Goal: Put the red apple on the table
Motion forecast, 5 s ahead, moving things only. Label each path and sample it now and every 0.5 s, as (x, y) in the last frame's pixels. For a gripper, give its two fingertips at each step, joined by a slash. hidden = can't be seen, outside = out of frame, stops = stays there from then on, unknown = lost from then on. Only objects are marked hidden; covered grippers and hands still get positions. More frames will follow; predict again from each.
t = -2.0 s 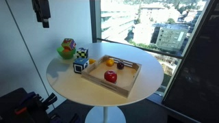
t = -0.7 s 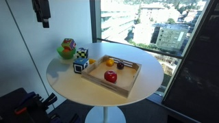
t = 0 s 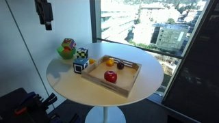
gripper: (48, 31)/(43, 25) (59, 34)/(54, 30) (71, 41)/(66, 37) (81, 50)/(76, 45) (86, 58)/(83, 51) (86, 60)/(84, 53) (86, 60)/(84, 53) (91, 62)/(88, 54) (102, 62)/(96, 55) (110, 64)/(101, 59) (114, 68)/(104, 63)

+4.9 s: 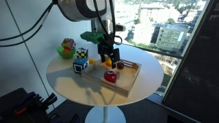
red apple: (111, 77) (111, 77) (111, 77) (111, 77) (111, 77) (111, 77) (111, 77) (110, 76) (109, 72) (107, 63) (100, 56)
gripper: (113, 68)/(104, 62) (115, 71)/(104, 66) (116, 74)/(106, 68) (116, 76)/(106, 71) (116, 78)/(106, 72) (116, 79)/(106, 73) (116, 79)/(106, 73) (115, 79)/(106, 74) (115, 74)/(106, 70) (112, 64)/(103, 61) (105, 57)/(96, 54)

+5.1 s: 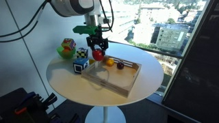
red apple: (98, 55) (90, 51) (86, 52) (81, 52) (78, 53) (77, 53) (73, 52) (69, 52) (67, 54) (65, 56) (65, 59)
gripper: (103, 55)/(94, 53) (96, 51)/(86, 50) (88, 50)/(79, 50) (83, 52)/(73, 51) (83, 53)/(73, 52) (83, 53)/(73, 52) (79, 52)/(69, 51) (73, 51)/(63, 51) (71, 53)/(61, 54) (71, 55)/(61, 55) (70, 58)/(60, 58)

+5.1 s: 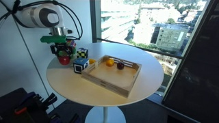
gripper: (70, 59)/(60, 59) (70, 61)/(60, 61) (70, 61)/(59, 61) (70, 60)/(58, 60) (70, 56)/(58, 56) (68, 53)/(56, 53) (67, 53)/(56, 52) (62, 51)/(53, 50) (59, 46)/(50, 44) (58, 38)/(50, 37) (56, 31)/(48, 30)

